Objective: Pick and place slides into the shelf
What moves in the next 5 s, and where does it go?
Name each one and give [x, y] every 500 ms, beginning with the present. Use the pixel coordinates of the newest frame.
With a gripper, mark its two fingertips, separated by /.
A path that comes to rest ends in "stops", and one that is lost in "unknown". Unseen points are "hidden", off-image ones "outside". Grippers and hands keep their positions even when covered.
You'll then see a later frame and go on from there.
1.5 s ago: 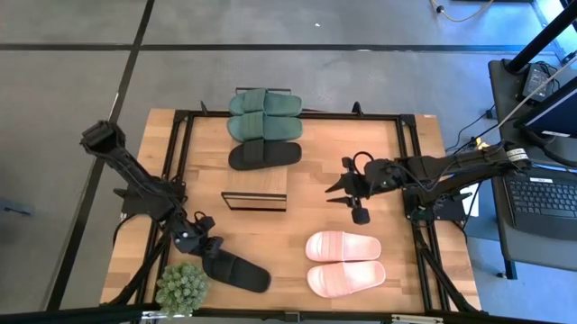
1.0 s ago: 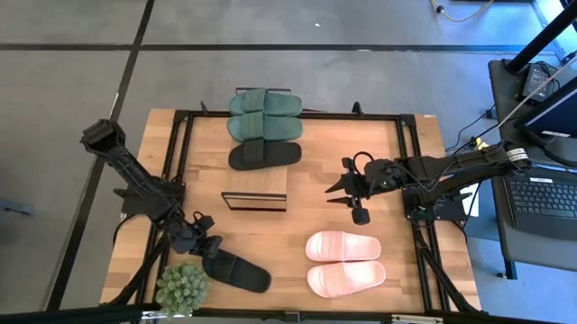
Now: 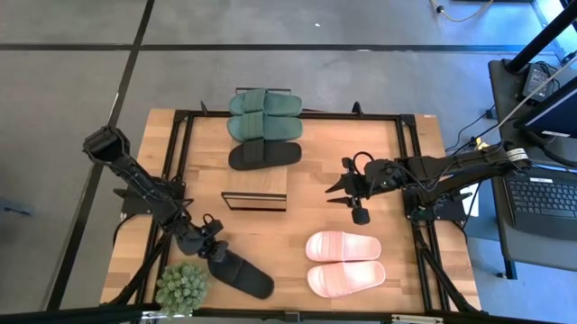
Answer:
black slide sandal: [241, 274] [245, 249] [248, 225] [251, 201] [246, 182] [250, 175] [257, 177] [260, 177] [261, 175] [263, 174] [265, 177]
robot's left gripper: [226, 261]/[229, 262] [233, 260]/[233, 260] [240, 243]/[240, 243] [223, 195]/[223, 195] [222, 177]/[222, 177] [229, 171]/[229, 171] [237, 173]/[237, 173] [241, 171]/[241, 171] [241, 167]/[241, 167] [243, 169]/[243, 169] [247, 172]/[247, 172]

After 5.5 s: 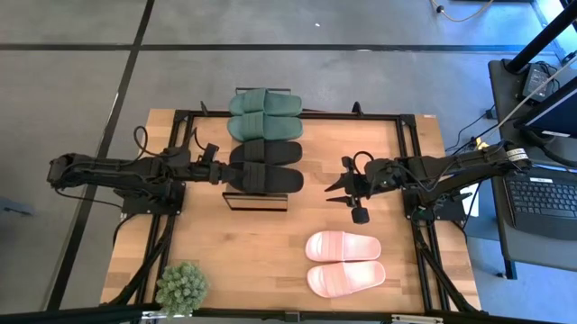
robot's left gripper: [247, 173]/[247, 174] [245, 175]/[245, 175] [244, 174]/[244, 174] [244, 176]/[244, 176] [244, 176]/[244, 176] [244, 177]/[244, 178] [244, 167]/[244, 166] [244, 168]/[244, 169] [244, 169]/[244, 168] [243, 170]/[244, 168] [234, 170]/[237, 168]

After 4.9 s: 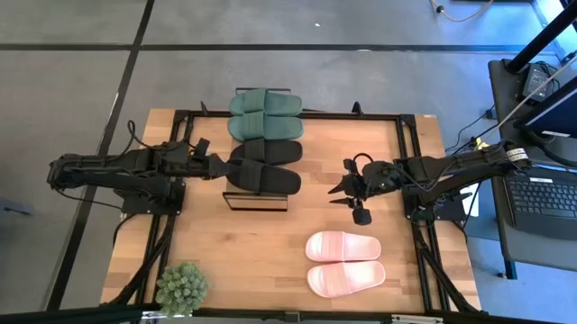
robot's left gripper: [237, 170]/[239, 168] [229, 154]/[231, 158] [225, 146]/[228, 154] stops
robot's right gripper: [330, 202]/[329, 195] [320, 197]/[319, 189] [275, 183]/[274, 175] [252, 171]/[252, 163] [252, 169]/[251, 161] [252, 164]/[252, 157] [251, 172]/[251, 164] [268, 192]/[268, 184] [290, 168]/[291, 160] [297, 126]/[297, 118] [299, 131]/[298, 124]

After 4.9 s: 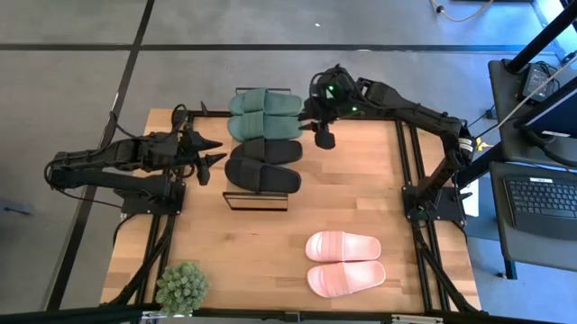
robot's right gripper: [300, 128]/[299, 121] [297, 139]/[294, 132] [291, 153]/[287, 147] [291, 161]/[288, 154] [300, 169]/[302, 163] [300, 188]/[300, 181] [299, 195]/[300, 189] [304, 181]/[308, 170] [299, 183]/[305, 168] [295, 185]/[305, 171] [290, 187]/[299, 175]

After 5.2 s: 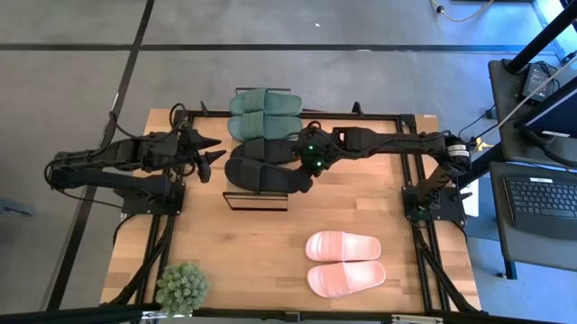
robot's left gripper: [221, 142]/[226, 151] [221, 142]/[226, 151] [221, 142]/[226, 151] [221, 142]/[226, 151] [221, 142]/[226, 151] [221, 142]/[226, 151] [221, 142]/[226, 150] [221, 141]/[225, 149] [229, 151]/[232, 160] [249, 158]/[249, 168] [256, 168]/[256, 177]
robot's right gripper: [288, 186]/[296, 175] [291, 190]/[297, 179] [294, 181]/[295, 179] [295, 177]/[296, 176] [300, 182]/[301, 182] stops

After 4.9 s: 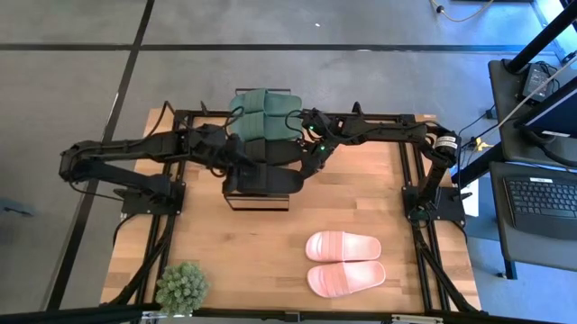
robot's left gripper: [256, 167]/[256, 176] [253, 170]/[253, 179] [252, 176]/[252, 184] [251, 177]/[252, 184] [250, 179]/[252, 186] [249, 181]/[252, 187] [249, 181]/[252, 188] stops
robot's right gripper: [296, 183]/[297, 183] [296, 183]/[297, 183] [296, 182]/[297, 182] [296, 183]/[297, 182] [296, 183]/[297, 183] [296, 182]/[296, 181] [296, 181]/[297, 180] [297, 163]/[300, 160] [292, 165]/[291, 149] [288, 174]/[285, 157] [281, 173]/[280, 155]

